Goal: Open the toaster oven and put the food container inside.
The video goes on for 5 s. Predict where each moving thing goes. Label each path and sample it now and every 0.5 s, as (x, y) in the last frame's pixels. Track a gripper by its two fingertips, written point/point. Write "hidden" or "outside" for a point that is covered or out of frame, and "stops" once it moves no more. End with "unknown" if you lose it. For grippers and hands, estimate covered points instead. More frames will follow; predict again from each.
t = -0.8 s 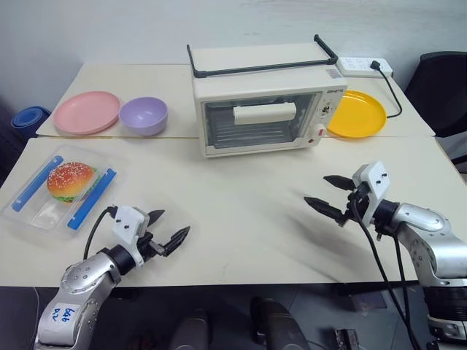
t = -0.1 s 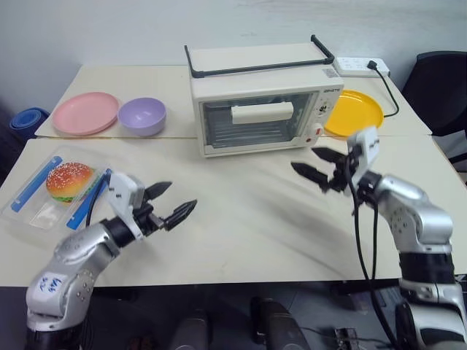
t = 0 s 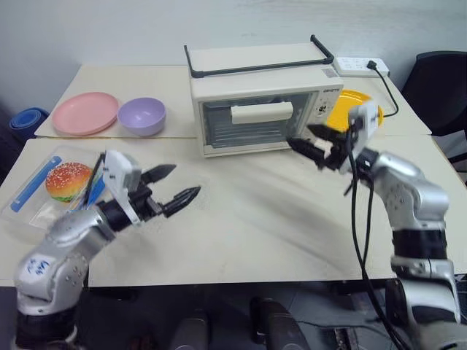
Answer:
glass toaster oven door: (258, 121) (258, 121) (251, 134) (252, 144) (255, 162) (252, 175) (252, 175) (252, 175) (252, 175) (256, 176) (257, 176)
clear food container with blue clips: (61, 190) (55, 190) (49, 193) (49, 194) (53, 192) (53, 192) (53, 192) (53, 192) (53, 192) (79, 183) (188, 163)
toy hamburger: (71, 182) (65, 181) hidden (55, 185) (61, 184) (61, 184) (61, 184) (61, 184) (61, 184) (90, 174) (197, 164)
left gripper: (177, 166)/(201, 187) (180, 132)/(204, 161) (169, 93)/(199, 118) (192, 117)/(199, 128) (209, 160)/(212, 163) (204, 188)/(207, 190) (92, 179)/(116, 175) (15, 211)/(18, 222) (39, 219)/(45, 224) (59, 208)/(65, 212) (152, 176)/(155, 180)
right gripper: (306, 126)/(286, 140) (291, 114)/(269, 129) (280, 135)/(261, 153) (279, 151)/(261, 171) (301, 179)/(287, 201) (298, 174)/(289, 205) (271, 159)/(269, 191) (264, 152)/(266, 187) (263, 162)/(263, 198) (279, 159)/(277, 195) (311, 165)/(303, 195)

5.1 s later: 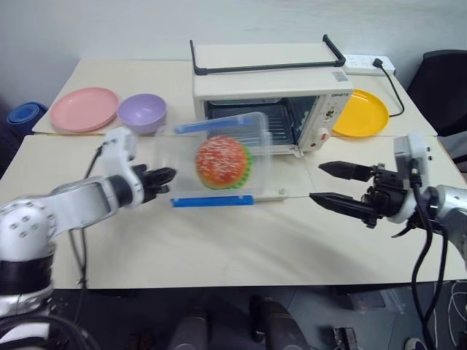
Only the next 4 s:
glass toaster oven door: (257, 176) (257, 176) (257, 176) (257, 176) (257, 176) (252, 176) (250, 176) (249, 170) (248, 130)
clear food container with blue clips: (214, 158) (250, 158) (248, 159) (249, 158) (251, 132) (248, 120) (243, 121) stops
toy hamburger: (223, 163) (257, 163) (258, 160) (259, 159) (258, 131) (252, 115) (249, 117) stops
left gripper: (174, 169)/(177, 173) (212, 155)/(214, 160) (205, 130)/(207, 135) (215, 169)/(217, 173) (224, 147)/(227, 150) (207, 124)/(210, 128) (155, 132)/(165, 157) (143, 141)/(155, 173) (134, 143)/(148, 175)
right gripper: (318, 166)/(309, 195) (331, 160)/(314, 189) (322, 170)/(305, 198) (282, 184)/(278, 192) (272, 155)/(270, 158) (277, 143)/(275, 146) (283, 189)/(281, 192) (281, 180)/(279, 184) (319, 148)/(305, 160)

